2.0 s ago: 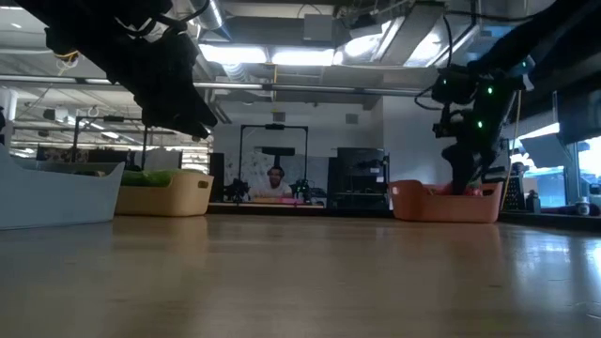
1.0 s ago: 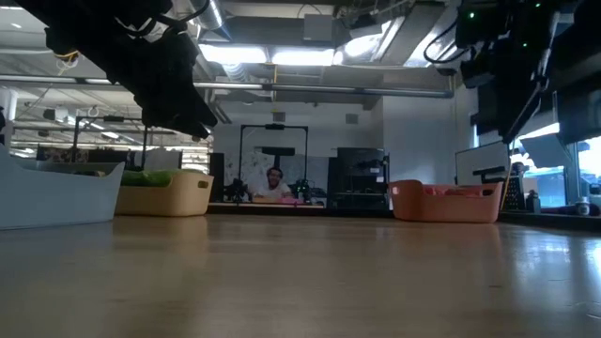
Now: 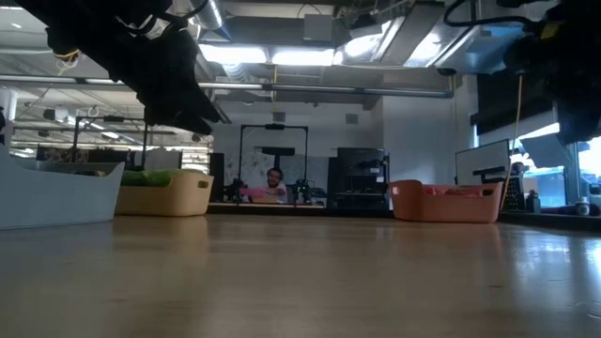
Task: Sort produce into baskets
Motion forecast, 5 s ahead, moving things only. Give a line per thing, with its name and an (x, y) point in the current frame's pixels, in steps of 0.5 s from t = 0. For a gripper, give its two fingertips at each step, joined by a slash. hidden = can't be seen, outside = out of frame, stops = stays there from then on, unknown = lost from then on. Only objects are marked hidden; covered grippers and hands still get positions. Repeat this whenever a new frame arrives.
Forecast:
small green fruit: hidden hidden hidden hidden hidden hidden hidden hidden (347, 25) (318, 15) (300, 8)
robot's left gripper: (211, 132)/(218, 120) (211, 132)/(218, 120) (211, 132)/(218, 119) (214, 129)/(221, 116) (213, 130)/(220, 117) (213, 130)/(220, 117) (222, 115)/(228, 99) (238, 76)/(240, 53) (265, 47)/(265, 15) (287, 30)/outside (300, 24)/outside
robot's right gripper: outside/(590, 137) outside outside outside outside outside (532, 175)/(512, 167) (408, 80)/(405, 78) (350, 20)/(348, 23) (318, 0)/(318, 3) (302, 3)/(303, 4)

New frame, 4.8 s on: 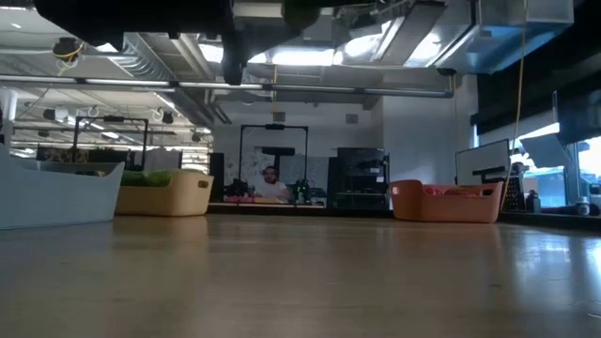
small green fruit: (300, 9) (299, 5) (298, 7) (251, 8) (139, 84) (75, 126) hidden hidden hidden hidden hidden
robot's left gripper: (300, 26)/outside (301, 14)/outside (298, 16)/outside (253, 19)/outside (140, 89)/(140, 75) (65, 137)/(75, 137) (68, 161)/(83, 161) (82, 155)/(97, 152) (95, 153)/(107, 148) (90, 154)/(103, 148) (90, 154)/(102, 148)
robot's right gripper: (303, 6)/(305, 6) outside outside (407, 25)/(393, 29) (470, 80)/(449, 84) (469, 80)/(449, 84) (470, 81)/(449, 84) (531, 84)/(495, 100) outside outside outside

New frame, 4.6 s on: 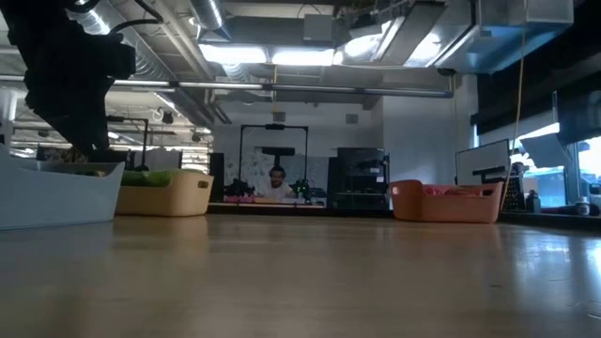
round green fruit: hidden hidden hidden hidden hidden (469, 88) (410, 65) (355, 37) (320, 17) (305, 10) (295, 6)
robot's left gripper: (90, 154)/(103, 148) (90, 154)/(103, 148) (91, 154)/(104, 148) (94, 153)/(105, 147) (106, 150)/(113, 141) (177, 106)/(177, 78) (225, 70)/(227, 33) (281, 53)/(289, 7) (306, 41)/outside (308, 28)/outside (308, 13)/outside
robot's right gripper: outside outside outside outside outside (533, 91)/(524, 90) (411, 57)/(409, 54) (359, 26)/(358, 24) (327, 4)/(326, 2) outside outside

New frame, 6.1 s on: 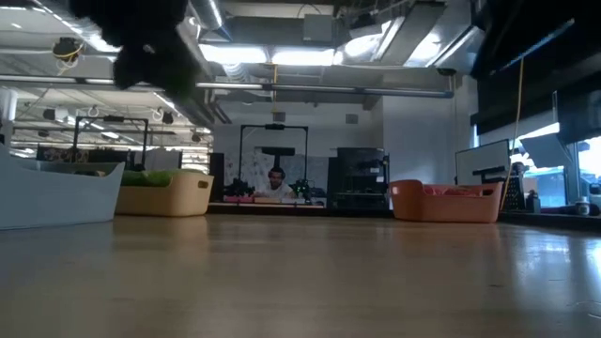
round green fruit: (176, 76) (96, 129) (56, 158) (61, 175) hidden hidden hidden hidden hidden hidden hidden
robot's left gripper: (195, 90)/(201, 66) (82, 145)/(94, 144) (57, 162)/(72, 168) (60, 164)/(76, 172) (68, 165)/(83, 172) (73, 163)/(86, 170) (80, 161)/(91, 169) (80, 161)/(90, 169) (97, 162)/(105, 167) (163, 130)/(169, 121) (243, 58)/(248, 22)
robot's right gripper: (490, 67)/(474, 76) (511, 95)/(492, 101) (511, 98)/(492, 104) (510, 88)/(490, 98) outside outside outside outside outside (543, 102)/(528, 105) (381, 38)/(379, 37)

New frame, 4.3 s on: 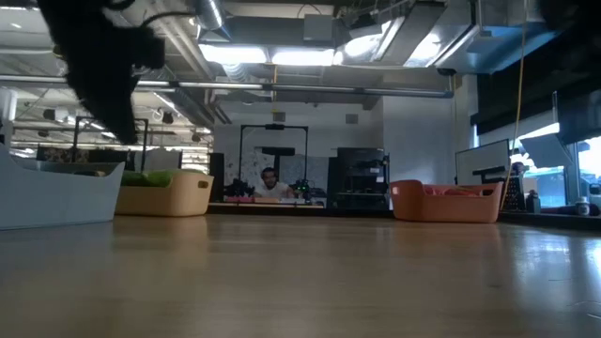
pale green pear-like fruit: hidden (402, 54) (363, 12) hidden hidden (255, 4) (181, 58) (57, 148) (46, 170) hidden hidden
robot's left gripper: (124, 147)/(130, 146) (217, 89)/(223, 63) (269, 26)/outside outside outside outside (173, 81)/(170, 58) (48, 146)/(53, 147) (31, 170)/(34, 177) (26, 182)/(28, 192) (82, 157)/(78, 161)
robot's right gripper: outside (437, 70)/(432, 69) outside outside outside outside (414, 35)/(396, 52) (410, 71)/(393, 79) (409, 73)/(392, 81) (411, 75)/(393, 82) (404, 78)/(389, 82)

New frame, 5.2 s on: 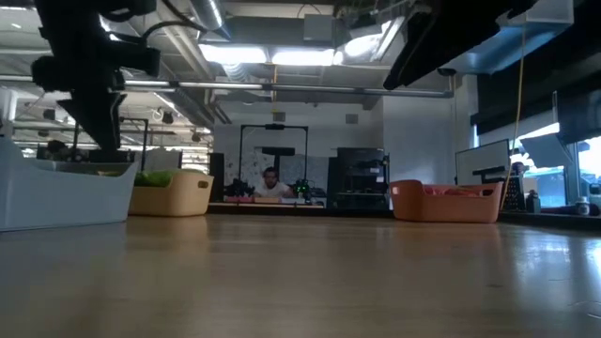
robot's left gripper: (116, 150)/(110, 154) (171, 134)/(169, 135) (208, 117)/(208, 117) (220, 90)/(220, 90) (188, 65)/(188, 65) (160, 69)/(160, 69) (151, 66)/(151, 66) (151, 71)/(150, 71) (151, 69)/(151, 69) (151, 67)/(151, 67) (153, 76)/(153, 76)
robot's right gripper: (403, 83)/(389, 89) (411, 97)/(396, 98) (400, 109)/(390, 111) (405, 120)/(399, 122) (410, 88)/(406, 92) (420, 83)/(417, 88) (440, 90)/(436, 96) (463, 82)/(459, 88) (476, 90)/(471, 95) stops

